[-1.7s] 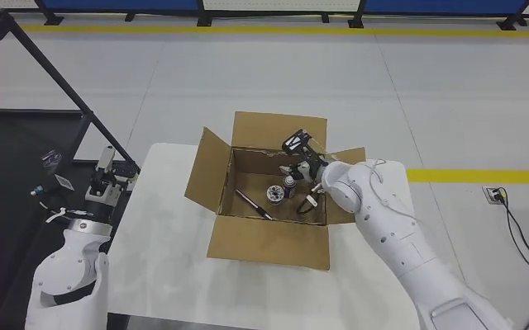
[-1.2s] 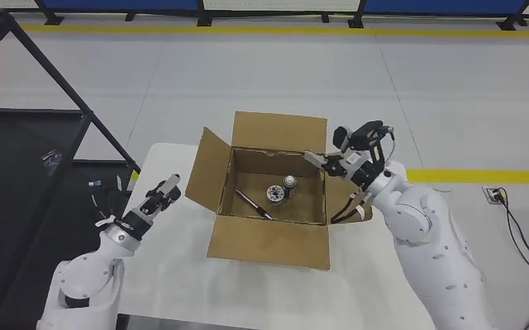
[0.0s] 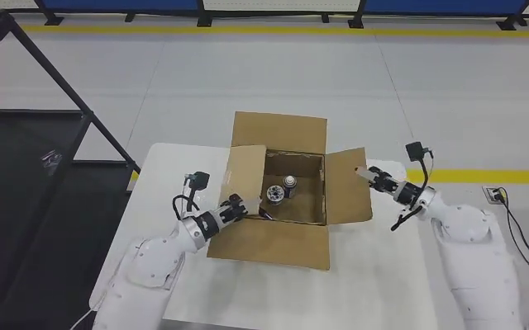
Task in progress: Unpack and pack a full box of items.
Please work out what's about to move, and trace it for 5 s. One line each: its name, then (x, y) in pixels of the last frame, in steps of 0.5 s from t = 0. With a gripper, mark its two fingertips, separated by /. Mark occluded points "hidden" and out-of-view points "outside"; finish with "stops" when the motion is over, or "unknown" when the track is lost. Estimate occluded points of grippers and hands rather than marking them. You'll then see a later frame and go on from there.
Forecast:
robot's left gripper: (239, 202)/(260, 197) (238, 200)/(260, 193) (231, 196)/(252, 182) (230, 192)/(249, 177) (186, 197)/(193, 181) (188, 248)/(189, 225) (211, 250)/(211, 224) (212, 239)/(204, 207) (212, 211)/(203, 180) (214, 195)/(206, 166) (223, 189)/(224, 164)
robot's right gripper: (356, 169)/(366, 173) (325, 169)/(330, 164) (286, 174)/(304, 171) (281, 177)/(303, 173) (291, 155)/(310, 155) (311, 127)/(328, 138) (318, 121)/(337, 137) (316, 123)/(326, 143) (330, 115)/(330, 133) (317, 117)/(322, 127) (300, 132)/(315, 134)

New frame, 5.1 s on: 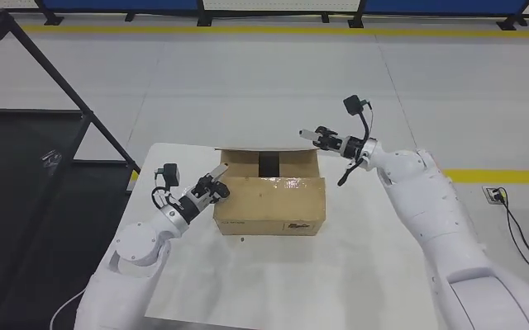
brown cardboard box: (269, 192) (269, 192) (269, 192) (269, 192) (269, 192) (269, 192) (269, 192) (270, 192) (272, 193) (276, 194) (280, 195)
robot's left gripper: (223, 188)/(225, 164) (223, 188)/(225, 164) (222, 186)/(227, 165) (212, 175)/(210, 154) (134, 163)/(109, 136) (160, 182)/(149, 156) (171, 184)/(162, 155) (201, 167)/(198, 138) (214, 164)/(217, 135) (224, 163)/(230, 136) (219, 156)/(221, 127)
robot's right gripper: (301, 132)/(316, 134) (306, 143)/(314, 146) (301, 135)/(306, 149) (294, 135)/(307, 150) (294, 142)/(307, 151) (292, 147)/(305, 154) (291, 148)/(305, 155) (296, 154)/(308, 161) (295, 159)/(309, 165) (297, 160)/(310, 166) (299, 161)/(308, 172)

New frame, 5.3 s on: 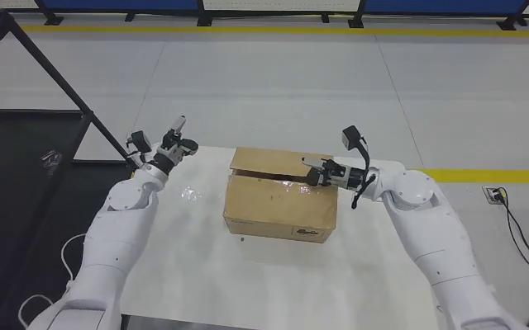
robot's left gripper: (192, 144)/(182, 116) (173, 169)/(158, 145) (176, 174)/(165, 151) (197, 203)/(189, 179) (199, 205)/(188, 175) (219, 202)/(203, 169) (222, 199)/(206, 166) (213, 196)/(196, 164) (220, 207)/(207, 175) (223, 199)/(210, 166) (215, 189)/(200, 158)
robot's right gripper: (304, 158)/(309, 175) (305, 165)/(310, 183) (303, 167)/(308, 184) stops

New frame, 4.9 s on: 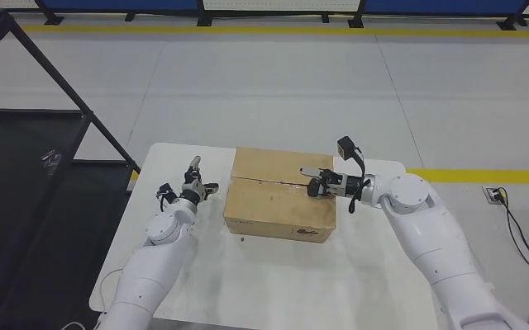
robot's left gripper: (213, 187)/(197, 156) (220, 203)/(212, 174) (189, 192)/(205, 176) (175, 195)/(206, 184) (178, 191)/(221, 200) (191, 187)/(230, 203) (191, 180)/(230, 193) (183, 177)/(224, 186) (192, 175)/(232, 188) (178, 173)/(219, 181) (156, 169)/(201, 166)

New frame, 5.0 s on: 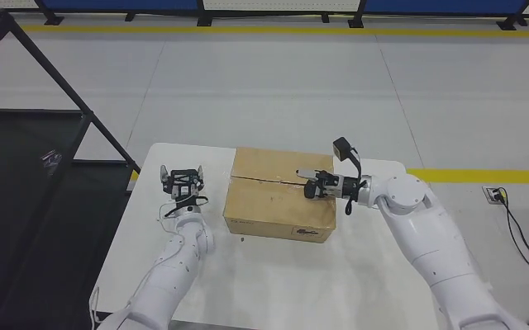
robot's left gripper: (156, 169)/(201, 166) (142, 166)/(189, 158) (133, 163)/(181, 150) (132, 152)/(183, 139) (136, 139)/(193, 127) (166, 126)/(224, 122) (194, 125)/(251, 126) (217, 130)/(273, 136) (241, 135)/(296, 147) (261, 138)/(312, 155) (270, 138)/(320, 156)
robot's right gripper: (298, 171)/(306, 189) (292, 168)/(302, 187) (291, 167)/(302, 186) (298, 163)/(306, 183) (306, 162)/(312, 181) (327, 153)/(324, 173) (358, 152)/(344, 172) (360, 152)/(346, 173) (362, 153)/(347, 174) (366, 155)/(350, 175) (369, 157)/(352, 177)

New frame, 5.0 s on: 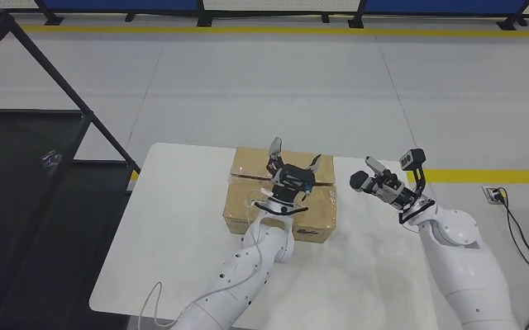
robot's left gripper: (270, 138)/(320, 156) (194, 119)/(258, 121) (126, 160)/(191, 163) (193, 158)/(241, 184) (235, 153)/(271, 192) (258, 151)/(283, 194) (273, 148)/(295, 192) (285, 141)/(307, 185) (294, 136)/(317, 180) (297, 137)/(320, 180) (303, 136)/(327, 179)
robot's right gripper: (369, 157)/(352, 177) (366, 152)/(350, 171) (329, 169)/(328, 177) (348, 164)/(341, 173) (369, 158)/(351, 169) (384, 165)/(362, 175) (389, 166)/(367, 175) (392, 165)/(369, 174) (397, 166)/(372, 176) (398, 167)/(373, 176) (395, 170)/(371, 179)

